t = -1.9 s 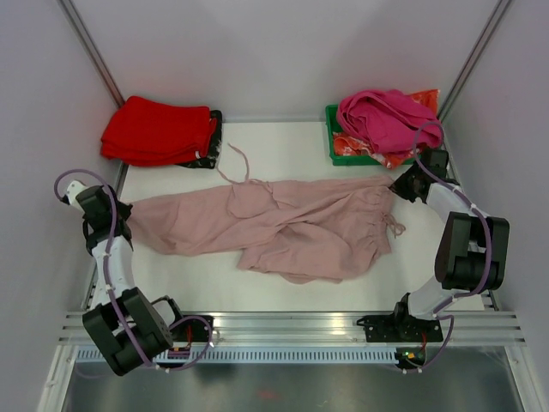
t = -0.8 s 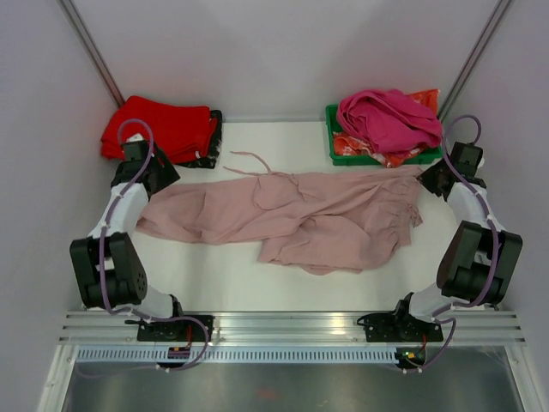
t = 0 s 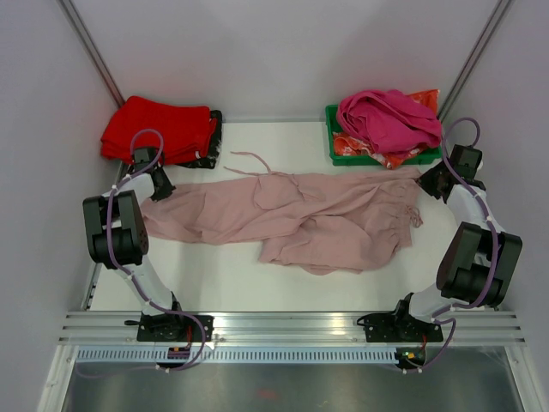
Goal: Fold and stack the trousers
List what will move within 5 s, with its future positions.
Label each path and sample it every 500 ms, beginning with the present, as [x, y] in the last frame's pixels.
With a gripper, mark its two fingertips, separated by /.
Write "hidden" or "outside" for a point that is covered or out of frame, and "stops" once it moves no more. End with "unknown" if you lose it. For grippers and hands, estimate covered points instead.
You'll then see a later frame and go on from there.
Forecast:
dusty pink trousers: [300, 215] [301, 210] [301, 209] [301, 209] [302, 206] [304, 201] [302, 202] [299, 204] stops
robot's left gripper: [168, 195]/[168, 195] [150, 146]/[150, 146] [128, 209]/[149, 191] [145, 213]/[156, 203] [143, 189]/[143, 189] [128, 156]/[128, 156] [127, 176]/[146, 164] [172, 180]/[196, 169] [247, 226]/[268, 223] [276, 251]/[297, 249] [269, 253]/[292, 254]
robot's right gripper: [419, 182]/[419, 182] [425, 162]/[425, 162] [419, 165]/[419, 165] [417, 167]/[417, 167] [417, 167]/[417, 167] [418, 160]/[418, 160] [411, 150]/[421, 160] [415, 160]/[435, 177] [403, 216]/[419, 236] [412, 219]/[412, 219] [415, 197]/[429, 213]

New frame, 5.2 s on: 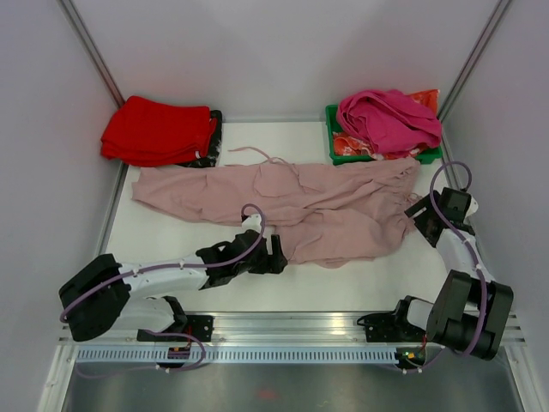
dusty pink trousers: [297, 205] [297, 205] [291, 203] [287, 200] [287, 200] [278, 200] [267, 202] [270, 207] [270, 207] [268, 210] [266, 213]
robot's left gripper: [263, 259]/[286, 261] [259, 261]/[282, 263] [271, 267]/[294, 272] [284, 266]/[308, 271] [282, 255]/[304, 251] [267, 247]/[267, 247] [205, 207]/[236, 207] [191, 260]/[214, 243] [214, 255]/[230, 243] [212, 250]/[212, 250] [143, 234]/[143, 234]
robot's right gripper: [408, 213]/[424, 232] [411, 222]/[412, 223] [421, 183]/[421, 183] [418, 148]/[418, 148] [417, 143]/[417, 143] [417, 146]/[417, 146] [422, 157]/[422, 157] [423, 168]/[423, 168] stops

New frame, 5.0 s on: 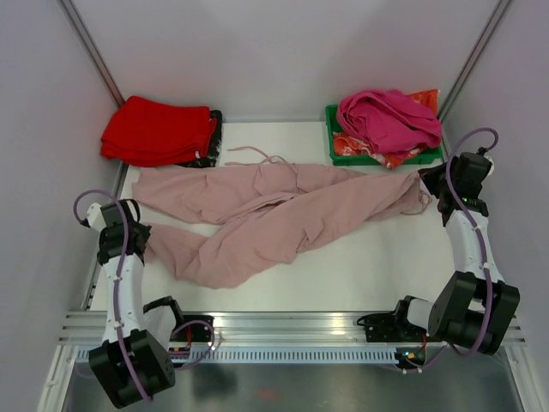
dusty pink trousers: [266, 214] [263, 215] [262, 216] [262, 216] [265, 217] [268, 219] [264, 221] [263, 221] [271, 222] [279, 223] [279, 223]
robot's left gripper: [140, 235]/[140, 235] [122, 231]/[122, 231] [111, 239]/[123, 211] [137, 267]/[145, 239] [149, 261]/[150, 259] [101, 247]/[111, 221] [128, 216]/[147, 193] [182, 202]/[207, 191] [241, 220]/[264, 223] [246, 220]/[271, 223] [200, 194]/[225, 184]
robot's right gripper: [421, 172]/[421, 172] [423, 188]/[423, 188] [415, 211]/[422, 223] [400, 149]/[419, 169] [386, 158]/[404, 177] [388, 156]/[405, 176] [383, 202]/[401, 223] [390, 230]/[406, 248] [422, 225]/[422, 225] [425, 186]/[446, 204] [415, 200]/[426, 212]

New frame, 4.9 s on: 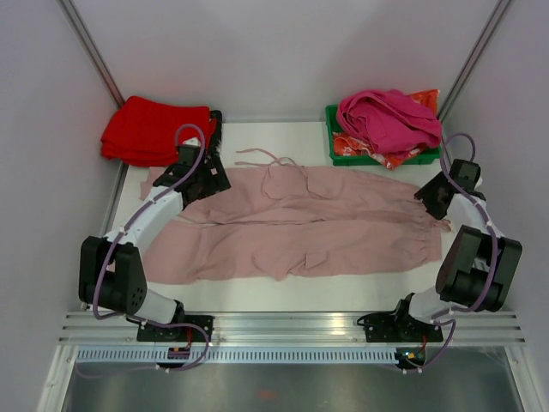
robot's left gripper: [203, 194]/[228, 185] [165, 207]/[187, 191] [152, 215]/[172, 195] [149, 217]/[160, 198] [152, 196]/[159, 183] [159, 186]/[166, 175] [145, 200]/[159, 182] [137, 207]/[145, 186] [146, 207]/[146, 207] [153, 199]/[153, 197] [156, 191]/[159, 184]
robot's right gripper: [416, 197]/[427, 209] [417, 195]/[424, 204] [415, 184]/[425, 196] [404, 163]/[417, 174] [361, 171]/[376, 178] [320, 170]/[335, 173] [291, 175]/[304, 176] stops

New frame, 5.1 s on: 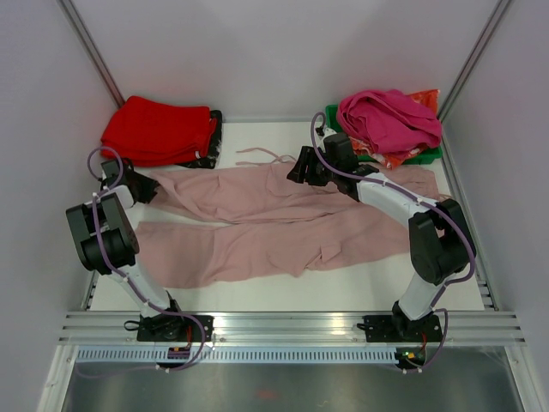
robot's left gripper: [156, 192]/[159, 184] [156, 199]/[160, 192] [159, 191]/[164, 185] [158, 192]/[158, 192] [155, 191]/[159, 187] [158, 192]/[168, 184] [160, 192]/[161, 192] [153, 189]/[153, 189] [144, 227]/[144, 227] [125, 218]/[139, 199] [149, 194]/[163, 181]
robot's right gripper: [288, 177]/[301, 178] [288, 177]/[301, 179] [289, 177]/[302, 179] [289, 178]/[302, 180] [289, 181]/[303, 182] [292, 184]/[305, 186] [292, 184]/[305, 186] [292, 185]/[306, 187] [295, 190]/[309, 192] [308, 188]/[323, 190] [340, 172]/[355, 178]

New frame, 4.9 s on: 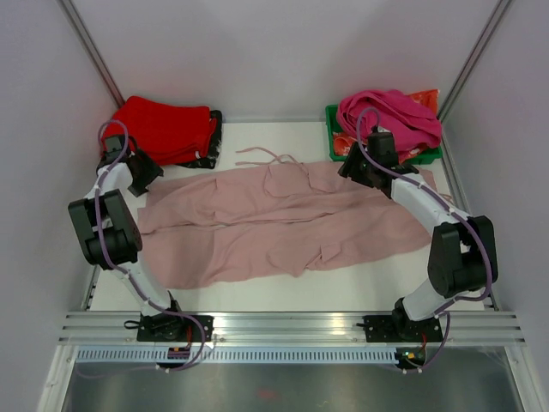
robot's left gripper: [147, 189]/[161, 176] [151, 195]/[159, 188] [152, 185]/[152, 185] [141, 163]/[141, 163] [121, 171]/[140, 153] [150, 261]/[162, 233] [151, 296]/[152, 268] [142, 290]/[144, 267] [147, 277]/[147, 277] [128, 256]/[128, 256] [123, 262]/[123, 262]
robot's right gripper: [340, 171]/[355, 177] [341, 177]/[356, 183] [345, 176]/[360, 183] [347, 175]/[363, 182] [379, 191]/[395, 203] [407, 215]/[423, 236] [399, 216]/[414, 238] [404, 220]/[418, 242] [418, 237]/[428, 262] [425, 248]/[426, 250] [433, 260]/[433, 260]

